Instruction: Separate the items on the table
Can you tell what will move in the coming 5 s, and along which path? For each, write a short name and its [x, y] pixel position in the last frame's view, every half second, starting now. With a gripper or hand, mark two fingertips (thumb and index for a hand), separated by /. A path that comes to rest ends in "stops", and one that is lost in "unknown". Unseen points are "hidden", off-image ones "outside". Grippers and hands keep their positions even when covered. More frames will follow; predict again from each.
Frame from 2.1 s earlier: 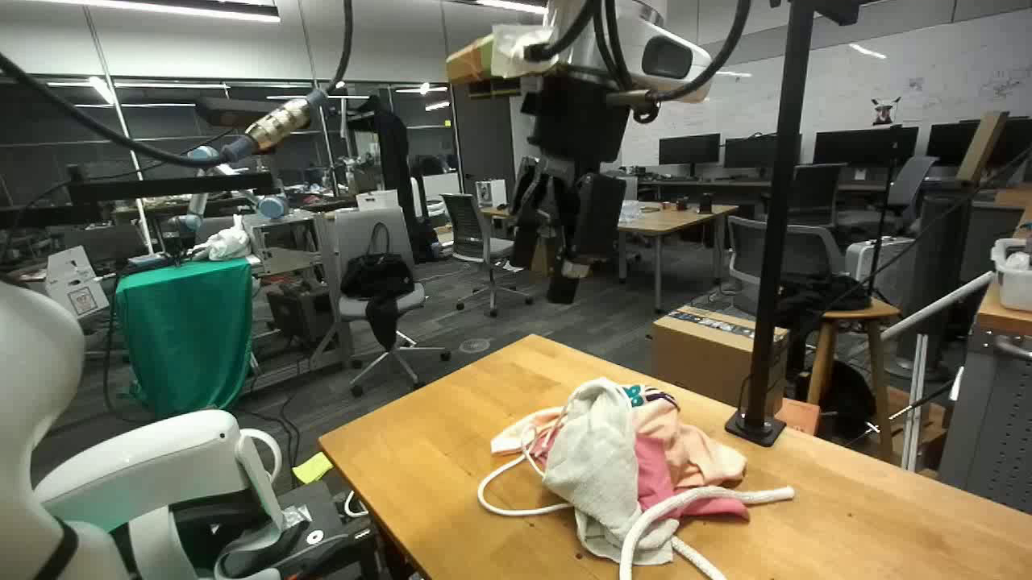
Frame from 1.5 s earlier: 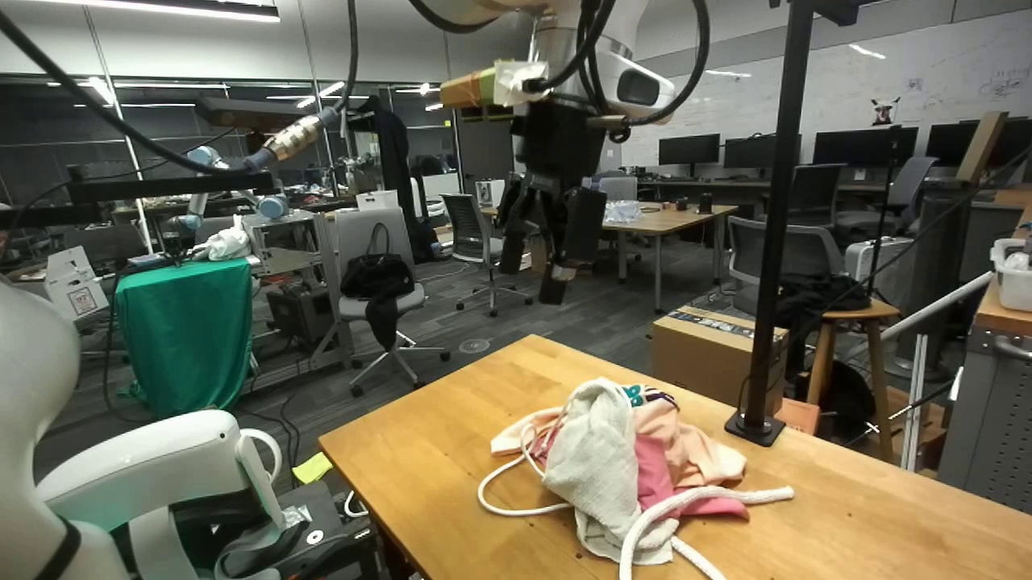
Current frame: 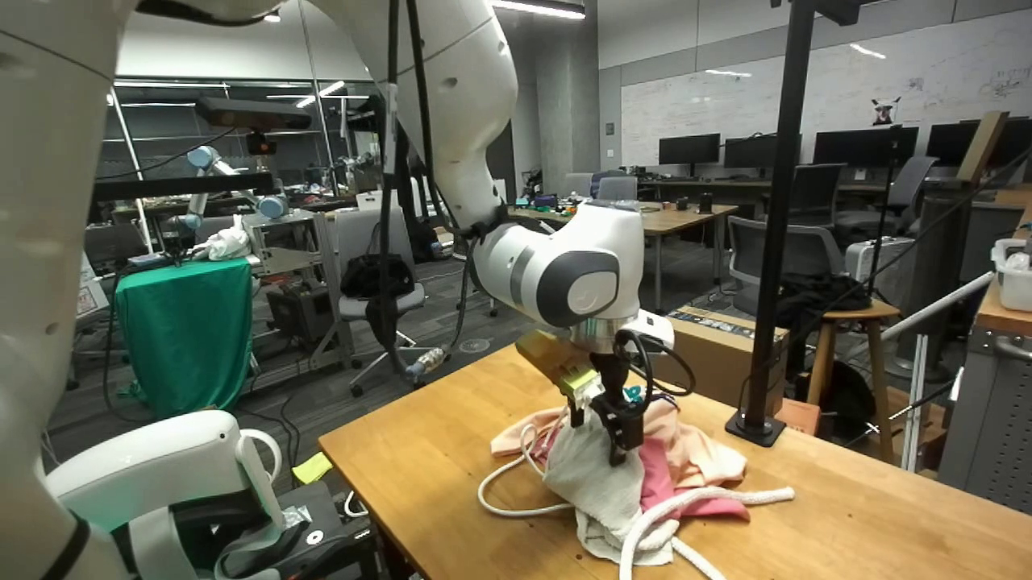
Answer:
white towel: [603, 475] [605, 480] [614, 477] [677, 460] [818, 446] [951, 459] hidden hidden hidden hidden hidden
thick white rope: [689, 527] [689, 527] [690, 527] [703, 531] [715, 536] stops
human hand: outside outside outside outside outside outside outside outside [64, 271]/[97, 280] [74, 281]/[107, 290] [91, 297]/[124, 307]
gripper: [616, 461]/[578, 426] [622, 468]/[599, 446] [633, 458]/[628, 453] [697, 430]/[690, 427] [838, 404]/[829, 400] outside outside [967, 429]/[915, 386] [703, 397]/[677, 370] [614, 377]/[587, 355] [613, 389]/[583, 369]

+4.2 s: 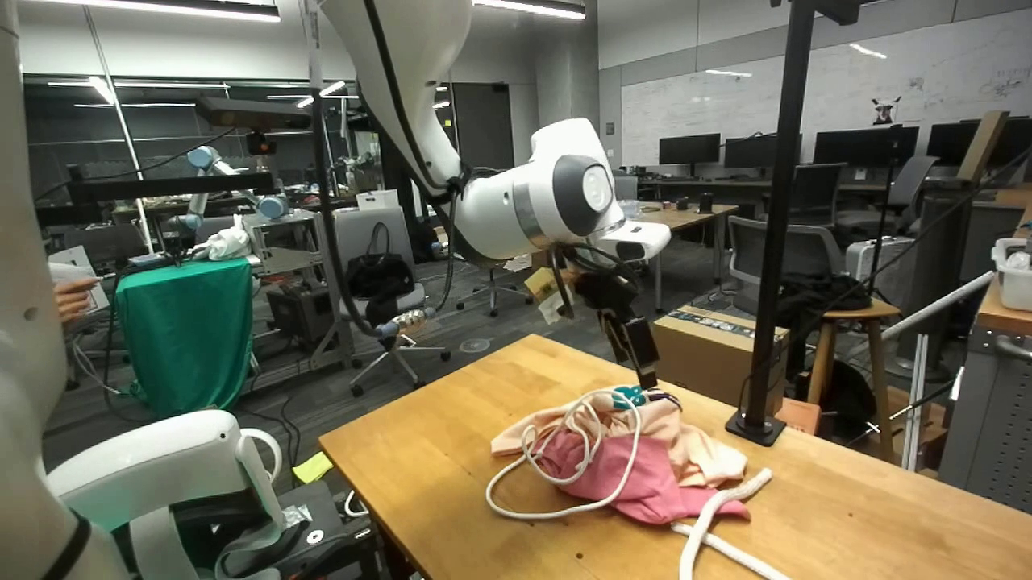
peach cloth: [632, 437] [632, 437] [632, 437] [632, 437] [632, 437] [632, 439] [631, 437] [619, 414] [575, 370] [518, 340] [487, 340]
human hand: [64, 271]/[97, 280] [81, 287]/[114, 297] [97, 304]/[131, 313] [113, 319]/[146, 329] [110, 320]/[140, 333] [103, 312]/[132, 325] [99, 285]/[123, 296] [95, 245]/[117, 253] [105, 219]/[125, 230] [121, 211]/[144, 224] [134, 219]/[155, 231]
gripper: [653, 387]/[628, 362] [607, 379]/[579, 358] [623, 394]/[592, 374] [645, 401]/[611, 382] [660, 408]/[625, 389] [655, 409]/[639, 400] [637, 403]/[635, 402] [614, 344]/[611, 343] [576, 291]/[575, 290] [524, 273]/[523, 271] [488, 272]/[487, 270]

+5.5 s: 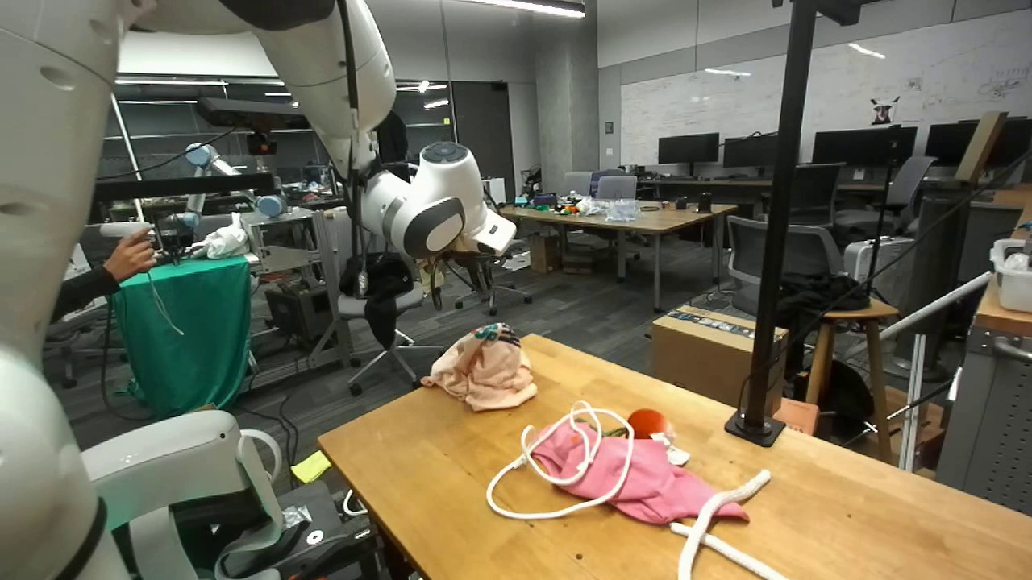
plush radish with green leaves: [643, 430] [643, 430] [643, 430] [643, 430] [643, 430] [643, 430] [644, 431] [647, 432] [649, 433] [652, 428] [660, 390]
thin white rope: [561, 459] [561, 459] [561, 459] [561, 459] [561, 459] [561, 459] [562, 459] [563, 458] [564, 458] [568, 455] [579, 446]
human hand: [131, 232]/[152, 242] [126, 257]/[152, 266] [121, 283]/[153, 290] [120, 306]/[156, 313] [133, 322]/[171, 331] [147, 334]/[185, 344] [153, 341]/[189, 352] [148, 345]/[182, 357] [143, 349]/[174, 363] [132, 324]/[162, 335] outside
gripper: [485, 298]/[480, 286] [529, 328]/[514, 301] [597, 362]/[572, 338] [608, 382]/[577, 362] [630, 403]/[594, 387] [650, 411]/[611, 400] [661, 412]/[622, 404] [676, 421]/[636, 414] [676, 431]/[655, 427] [670, 427]/[666, 426] [680, 377]/[676, 376]

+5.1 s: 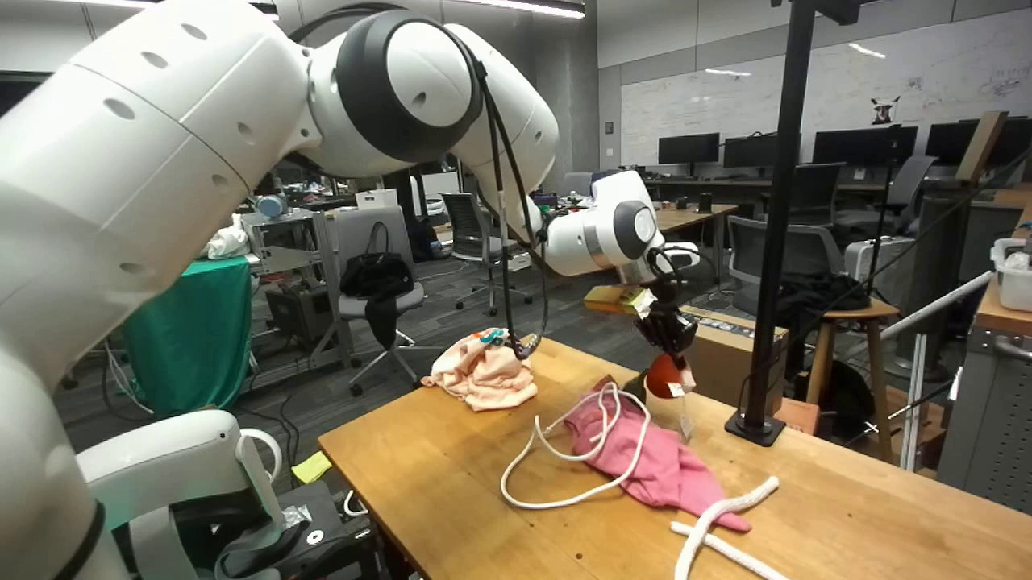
plush radish with green leaves: [661, 383] [658, 350] [597, 369] [512, 381] [425, 410] [380, 417] [378, 424] [384, 432] [390, 440] stops
human hand: outside outside outside outside [16, 246]/[48, 256] [44, 262]/[76, 271] [53, 268]/[86, 275] [58, 270]/[91, 276] [63, 275]/[96, 280] [73, 297]/[106, 302] [83, 331]/[116, 335]
gripper: [681, 369]/[678, 368] [682, 331]/[678, 330] [629, 353]/[626, 352] [546, 366]/[542, 365] [462, 397]/[458, 396] [410, 413]/[407, 410] [400, 403]/[399, 399] [397, 413]/[395, 401] [421, 422]/[411, 390] [514, 419]/[485, 391] [609, 412]/[575, 385]

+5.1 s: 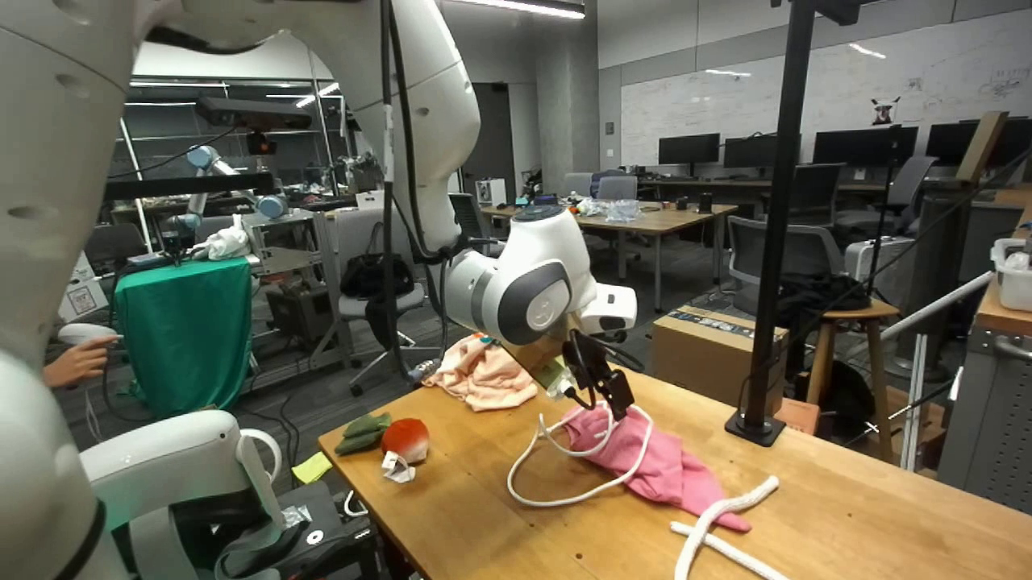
pink cloth: [650, 462] [650, 464] [650, 466] [650, 469] [650, 476] [654, 484] [659, 491] [658, 488] stops
thin white rope: [584, 446] [582, 451] [582, 453] [581, 454] [578, 458] [580, 465] [581, 472] [578, 467] [568, 472] [553, 482] [542, 501]
human hand: [84, 335]/[118, 340] [80, 346]/[112, 357] [68, 343]/[95, 353] [59, 348]/[85, 359] [55, 347]/[80, 358] [53, 338]/[77, 347] [55, 329]/[79, 337] outside outside outside outside
gripper: [618, 415]/[584, 388] [652, 449]/[618, 421] [663, 459]/[629, 430] [678, 469]/[643, 439] [674, 484]/[639, 454] [669, 484]/[647, 466] [657, 477]/[655, 475] [654, 448]/[650, 446] [634, 463]/[631, 462] [600, 468]/[597, 467] [573, 480]/[569, 478]

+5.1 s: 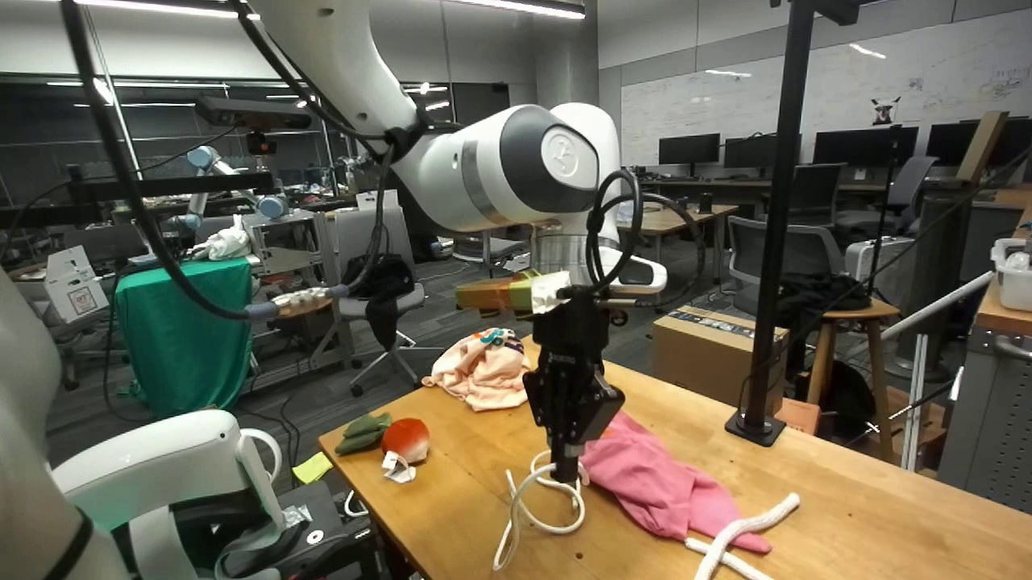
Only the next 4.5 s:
thin white rope: [540, 504] [538, 516] [537, 517] [539, 517] [538, 520] [537, 526] stops
human hand: outside outside outside outside outside outside outside outside [76, 279]/[118, 288] [87, 296]/[131, 302]
gripper: [569, 480]/[566, 479] [549, 471]/[545, 468] [543, 469]/[539, 466] [534, 461]/[531, 458] [529, 463]/[526, 460] [525, 485]/[522, 482] [530, 511]/[515, 494] [558, 505]/[522, 462] [566, 443]/[527, 407] [556, 405]/[518, 382]

